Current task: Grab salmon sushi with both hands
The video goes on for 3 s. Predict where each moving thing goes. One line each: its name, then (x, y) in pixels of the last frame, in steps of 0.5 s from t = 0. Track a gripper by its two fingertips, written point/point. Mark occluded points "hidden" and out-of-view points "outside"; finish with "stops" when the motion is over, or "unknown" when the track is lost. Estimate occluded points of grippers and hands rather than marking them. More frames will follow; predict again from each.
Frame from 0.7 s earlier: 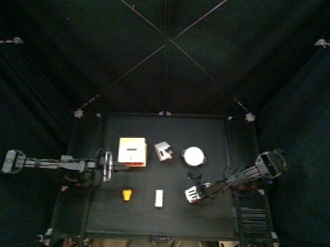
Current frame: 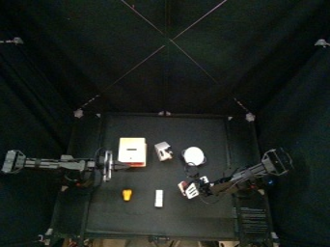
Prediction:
salmon sushi: (184, 188) (174, 186) (163, 187) stops
robot's left gripper: (128, 166)/(128, 168) (136, 166)/(134, 178) (145, 174)/(142, 187) (154, 178)/(151, 191) (159, 180)/(156, 193) (160, 181)/(158, 194) (160, 183)/(158, 193)
robot's right gripper: (182, 188)/(187, 184) (174, 188)/(176, 182) (164, 191)/(166, 184) stops

